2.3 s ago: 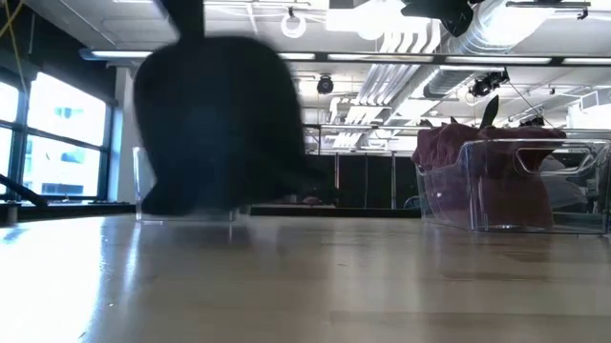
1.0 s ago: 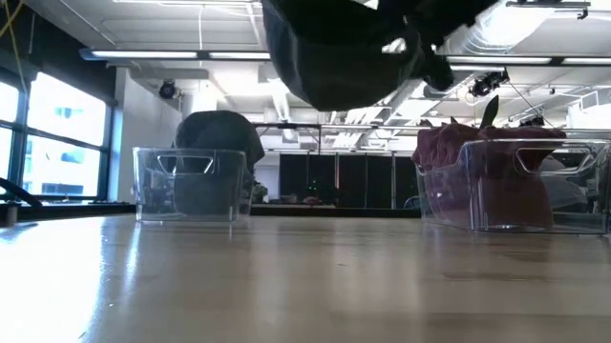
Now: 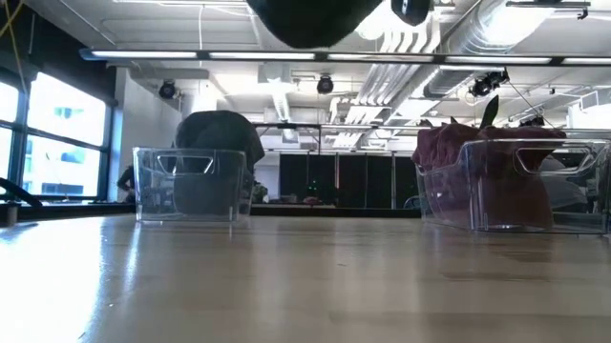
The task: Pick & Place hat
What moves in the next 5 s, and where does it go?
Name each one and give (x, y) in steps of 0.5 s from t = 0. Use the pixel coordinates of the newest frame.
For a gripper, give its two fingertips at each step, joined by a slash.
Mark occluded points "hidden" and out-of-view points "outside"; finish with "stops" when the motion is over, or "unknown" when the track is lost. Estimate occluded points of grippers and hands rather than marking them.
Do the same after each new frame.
dark green baseball cap: (310, 5) (289, 30) (267, 55) (289, 34) (313, 10) (335, 15) (346, 32) (352, 42) (355, 44) (349, 59) (349, 54)
robot's left gripper: outside outside outside outside outside outside (263, 24)/(263, 24) (266, 33)/(266, 33) (267, 31)/(267, 31) (266, 47)/(266, 47) (266, 48)/(266, 48)
robot's right gripper: outside (364, 25)/(367, 36) outside (386, 52)/(393, 69) (326, 3)/(326, 3) outside (354, 18)/(355, 22) outside/(411, 21) outside (368, 19)/(380, 60) (406, 37)/(407, 55)

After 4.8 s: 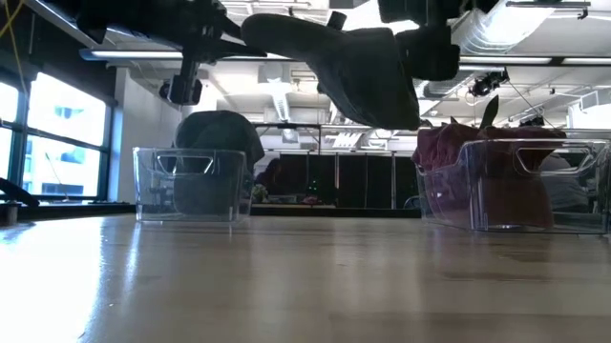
dark green baseball cap: (346, 65) (354, 38) (359, 23) (362, 20) (364, 16) (369, 12) (379, 10) (385, 10) (378, 12) (284, 55) (270, 62)
robot's left gripper: (266, 48)/(266, 48) (268, 30)/(268, 30) (266, 10)/(266, 10) (267, 11)/(267, 11) (266, 7)/(266, 7) outside outside (261, 45)/(264, 31) outside outside outside
robot's right gripper: outside/(399, 32) (374, 57)/(374, 59) (370, 14)/(370, 15) (394, 25)/(393, 26) outside (494, 25)/(436, 5) (401, 66)/(381, 46) outside outside (274, 10)/(274, 10) (270, 14)/(270, 14)

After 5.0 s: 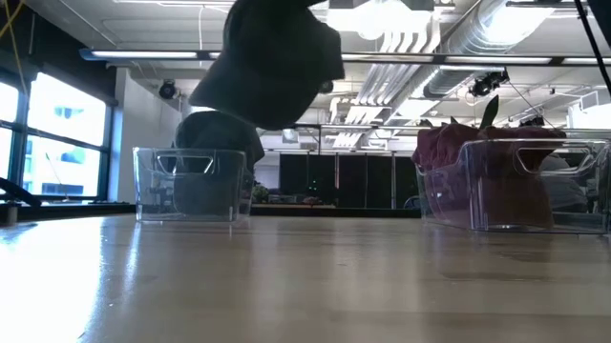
dark green baseball cap: (270, 62) (256, 55) (254, 54) (240, 66) (219, 86) (214, 96) (214, 127) (211, 153) (208, 160) stops
robot's left gripper: outside outside outside outside (225, 43)/(225, 43) (228, 89)/(228, 89) (222, 96)/(222, 96) (212, 122)/(212, 122) (203, 132)/(205, 133) (193, 86)/(201, 78) (178, 131)/(178, 131)
robot's right gripper: (270, 14)/(270, 14) outside outside outside outside outside outside outside outside outside outside

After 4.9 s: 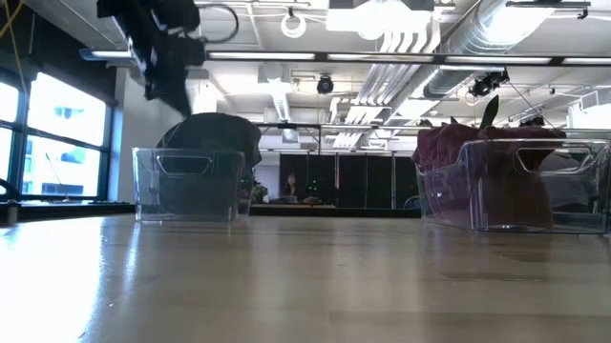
robot's left gripper: (189, 115)/(189, 115) (189, 142)/(189, 142) (182, 78)/(182, 78) (198, 20)/(198, 20) (236, 32)/(236, 32) (251, 22)/(251, 22) (239, 17)/(239, 17) (184, 22)/(184, 22) (155, 14)/(155, 14) (153, 33)/(153, 33) (161, 55)/(161, 55)
robot's right gripper: outside outside outside outside outside (496, 22)/(496, 22) (485, 78)/(484, 79) (491, 77)/(490, 78) (480, 97)/(479, 98) stops

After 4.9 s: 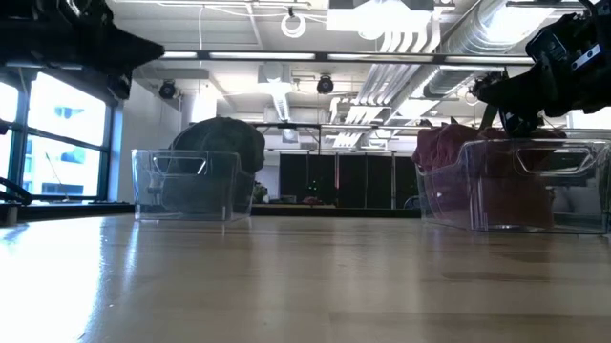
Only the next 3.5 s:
robot's left gripper: (163, 49)/(163, 49) (157, 85)/(157, 85) (162, 95)/(162, 95) (154, 88)/(154, 88) stops

